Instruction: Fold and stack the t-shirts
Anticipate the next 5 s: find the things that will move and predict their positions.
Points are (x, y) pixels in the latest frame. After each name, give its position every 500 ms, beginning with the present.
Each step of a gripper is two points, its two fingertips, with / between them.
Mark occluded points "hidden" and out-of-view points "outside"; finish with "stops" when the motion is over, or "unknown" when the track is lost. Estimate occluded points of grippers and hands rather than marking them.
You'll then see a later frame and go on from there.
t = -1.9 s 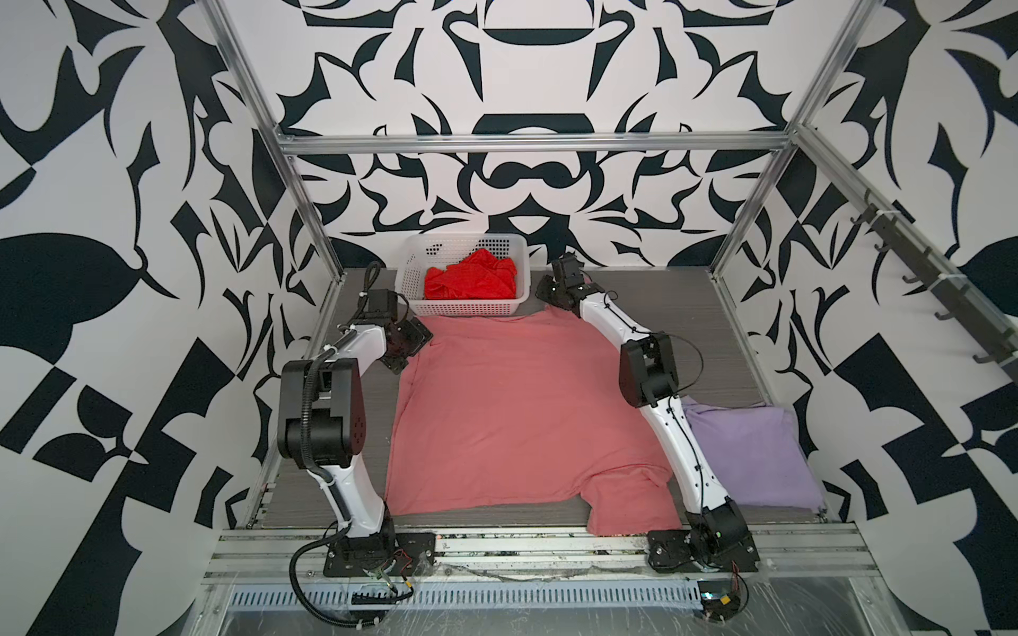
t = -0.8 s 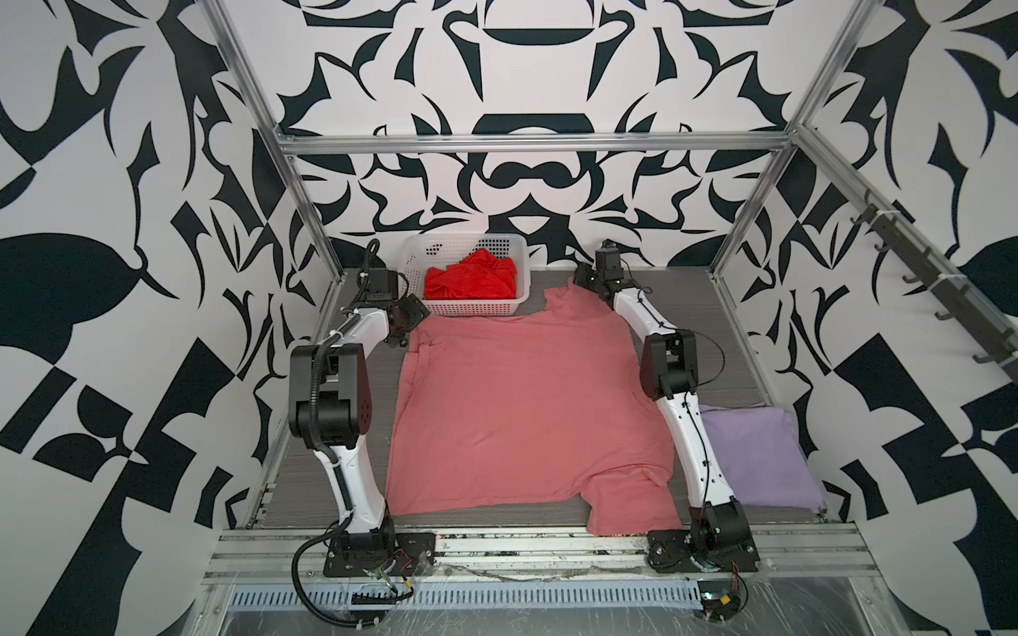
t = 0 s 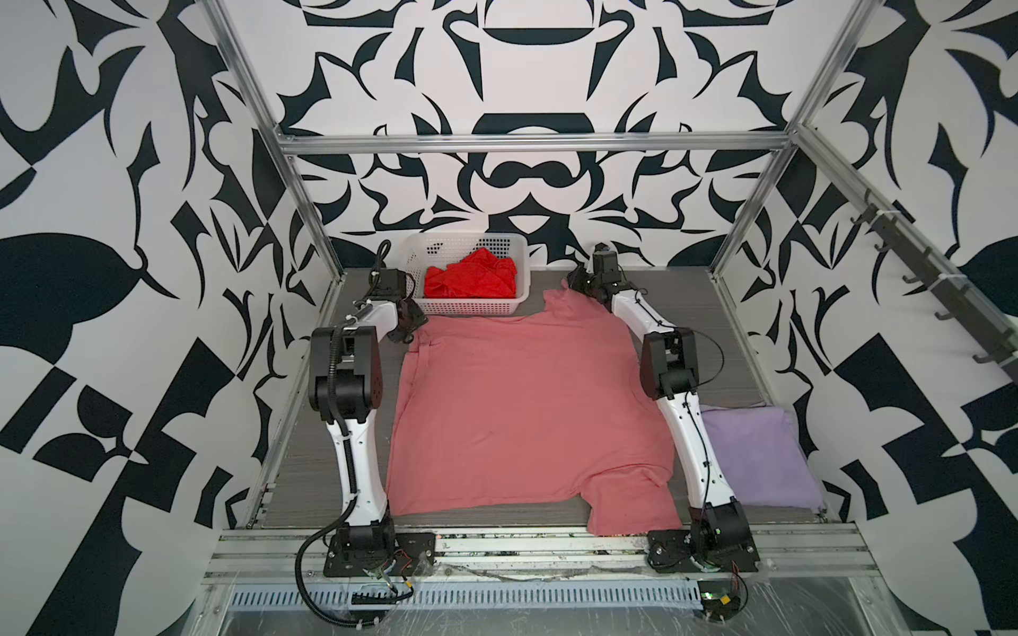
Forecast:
pink t-shirt: (530, 410) (530, 410) (531, 408) (530, 411) (532, 421) (533, 427) stops
robot's left gripper: (403, 331)/(420, 318) (414, 326)/(415, 325) (410, 308)/(410, 307) (405, 314)/(406, 313) (400, 347)/(400, 346) (400, 365)/(401, 365) (389, 381)/(396, 376) (373, 380)/(384, 369) (414, 367)/(430, 353) (429, 368)/(445, 357) (415, 412)/(433, 399)
robot's right gripper: (565, 276)/(573, 279) (572, 280)/(572, 280) (591, 253)/(591, 253) (618, 284)/(619, 284) (645, 328)/(646, 328) (644, 356)/(644, 356) (656, 374)/(657, 374) (666, 376)/(678, 383) (624, 356)/(636, 363) (583, 343)/(592, 347) (602, 380)/(610, 384)

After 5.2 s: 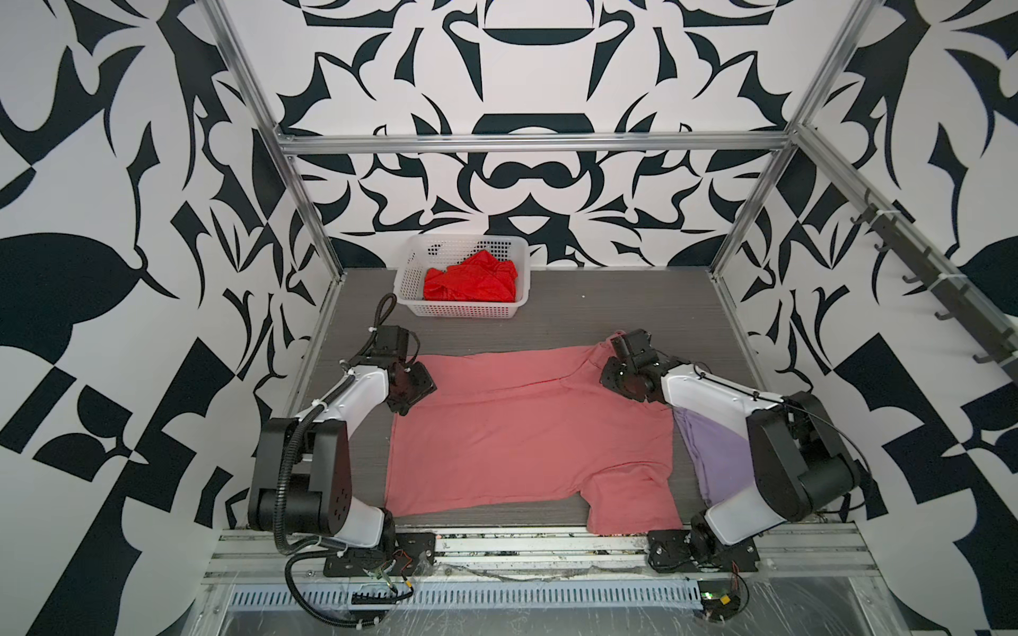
pink t-shirt: (533, 431) (533, 431) (533, 431) (533, 431) (533, 431) (533, 431) (533, 431) (533, 425) (533, 407) (524, 381) (522, 385)
robot's left gripper: (415, 400)/(433, 387) (423, 384)/(440, 371) (423, 383)/(440, 371) (423, 383)/(441, 371) (424, 385)/(442, 374) (425, 386)/(443, 375) (423, 386)/(442, 375) (419, 384)/(436, 371) (412, 361)/(425, 344) (406, 337)/(417, 319) (402, 340)/(413, 322)
robot's right gripper: (607, 378)/(616, 382) (583, 351)/(596, 357) (578, 362)/(590, 366) (590, 368)/(591, 368) (588, 389)/(589, 389) (585, 412)/(586, 412) (591, 395)/(608, 399) (598, 373)/(610, 379) (587, 345)/(597, 351) (577, 323)/(585, 329) (586, 335)/(597, 342)

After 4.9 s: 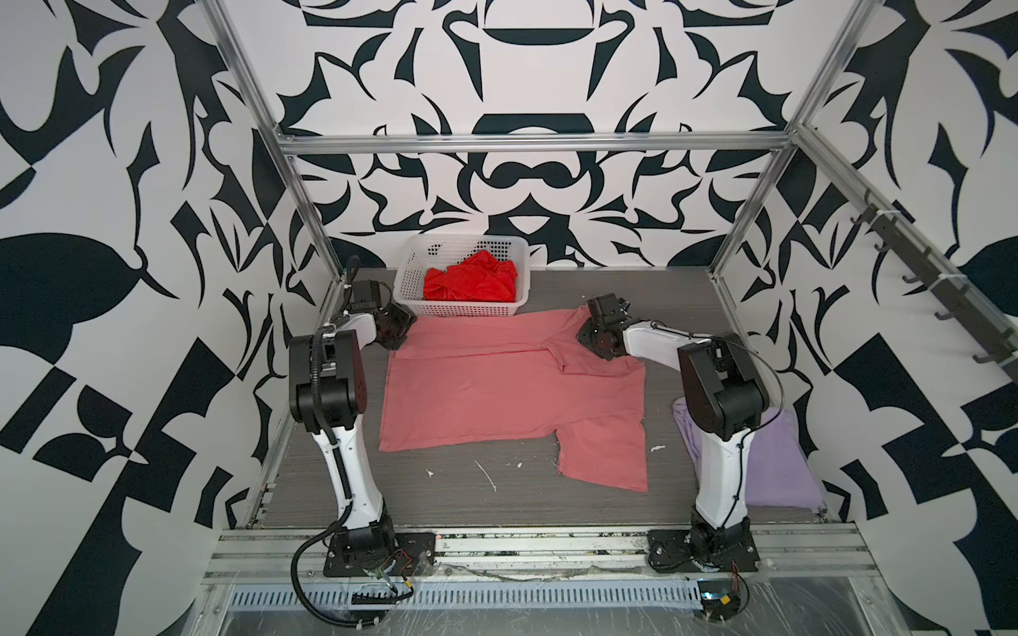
pink t-shirt: (522, 385) (522, 386) (522, 386) (522, 386) (522, 386) (523, 386) (521, 384) (520, 377) (518, 358) (514, 353) (512, 350)
robot's left gripper: (404, 335)/(415, 318) (381, 350)/(398, 330) (373, 432)/(397, 408) (381, 460)/(398, 438) (392, 439)/(393, 438) (395, 434)/(396, 433) (395, 430)/(395, 429) (389, 416)/(390, 415) (391, 374)/(392, 373) (395, 361)/(396, 360) (390, 359)/(391, 359)
robot's right gripper: (584, 336)/(595, 343) (612, 340)/(630, 353) (636, 402)/(658, 419) (631, 437)/(654, 455) (631, 457)/(655, 475) (633, 476)/(653, 492) (631, 478)/(632, 479) (631, 420)/(631, 421) (617, 323)/(617, 324) (607, 300)/(607, 300) (609, 294)/(609, 294)

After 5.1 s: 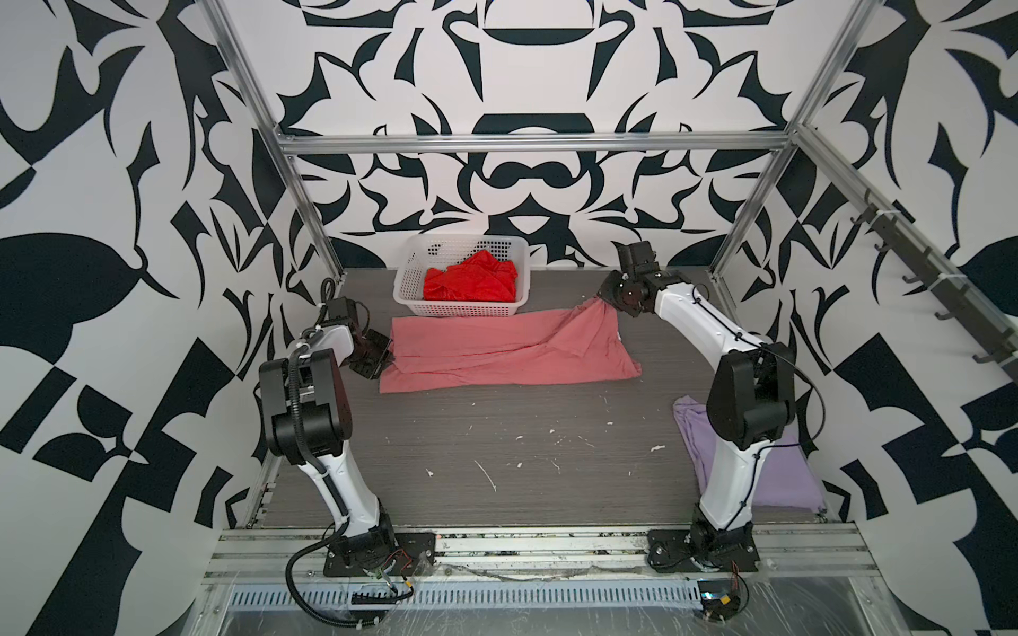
pink t-shirt: (512, 350) (512, 350) (512, 350) (512, 350) (513, 349) (514, 348) (516, 352) (519, 379) (520, 399) stops
robot's left gripper: (392, 360)/(393, 359) (388, 346)/(392, 338) (378, 359)/(388, 339) (397, 373)/(413, 349) (417, 356)/(426, 333) (415, 341)/(413, 319) (413, 341)/(409, 319) (409, 380)/(411, 356) (395, 404)/(402, 378) stops
robot's right gripper: (609, 295)/(610, 296) (600, 301)/(601, 301) (597, 286)/(610, 296) (599, 336)/(606, 342) (593, 343)/(597, 347) (596, 348)/(599, 350) (601, 356)/(603, 358) (619, 391)/(621, 393) (621, 383)/(632, 393) (595, 401)/(608, 412) (588, 398)/(597, 407)

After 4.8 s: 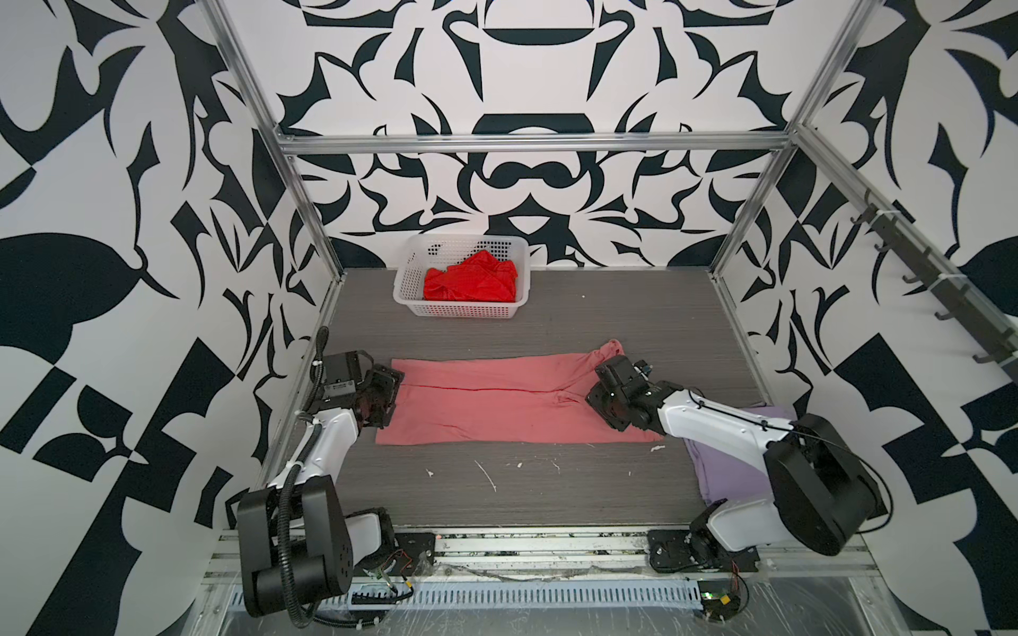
pink t-shirt: (520, 399) (520, 399) (520, 399) (520, 399) (520, 399) (519, 392) (529, 380) (536, 372) (536, 372) (544, 377) (553, 390)
robot's left gripper: (393, 404)/(402, 374) (394, 404)/(403, 374) (395, 404)/(403, 374) (396, 408)/(405, 378) (404, 384)/(418, 357) (413, 397)/(429, 371) (444, 415)/(459, 388) (473, 424)/(500, 404) (455, 405)/(485, 394) (477, 423)/(506, 413) (513, 464)/(545, 454)
robot's right gripper: (590, 396)/(602, 408) (588, 396)/(588, 397) (563, 359)/(564, 359) (540, 328)/(555, 334) (577, 373)/(593, 380) (582, 384)/(595, 395) (577, 323)/(587, 333) (575, 286)/(585, 294) (572, 314)/(583, 324) (560, 323)/(571, 332) (570, 294)/(580, 303)

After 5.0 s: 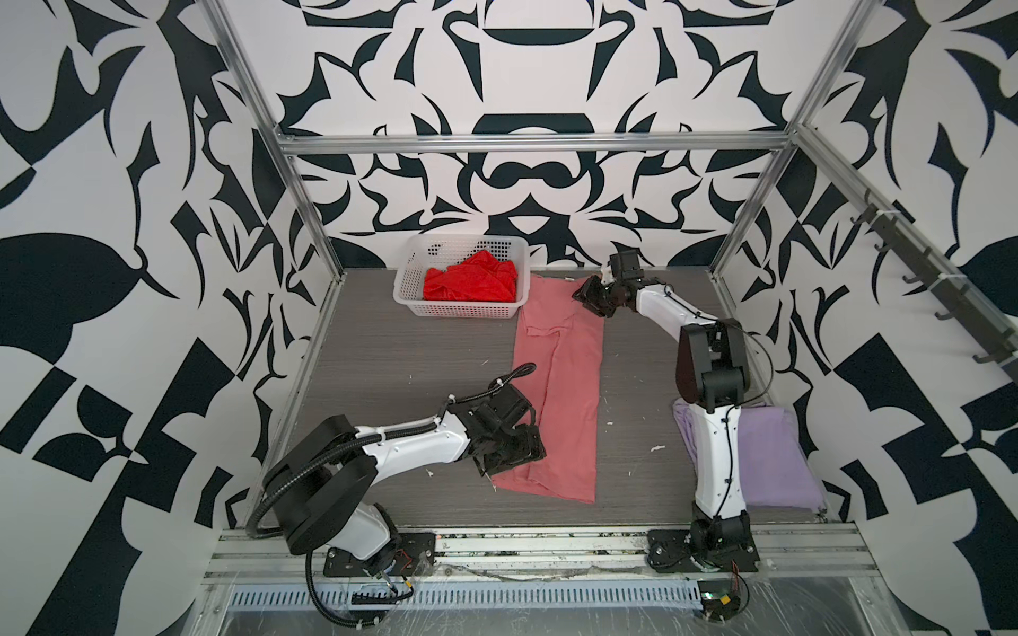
pink t-shirt: (553, 390) (553, 390) (553, 390) (567, 391) (568, 391) (568, 391) (567, 391) (563, 384) (564, 360) (563, 350) (563, 345)
robot's left gripper: (513, 464)/(545, 454) (477, 456)/(511, 445) (483, 468)/(513, 460) (539, 480)/(569, 478) (514, 493)/(545, 488) (521, 493)/(542, 488) (522, 492)/(524, 492) (518, 487)/(519, 487) (522, 413)/(523, 412) (531, 358)/(532, 358) (529, 336)/(534, 334)
robot's right gripper: (570, 294)/(580, 303) (584, 366)/(604, 379) (600, 425)/(620, 440) (610, 414)/(633, 428) (611, 456)/(634, 471) (608, 478)/(628, 490) (611, 489)/(612, 490) (606, 470)/(607, 470) (600, 411)/(600, 411) (602, 372)/(603, 372) (596, 353)/(596, 353)

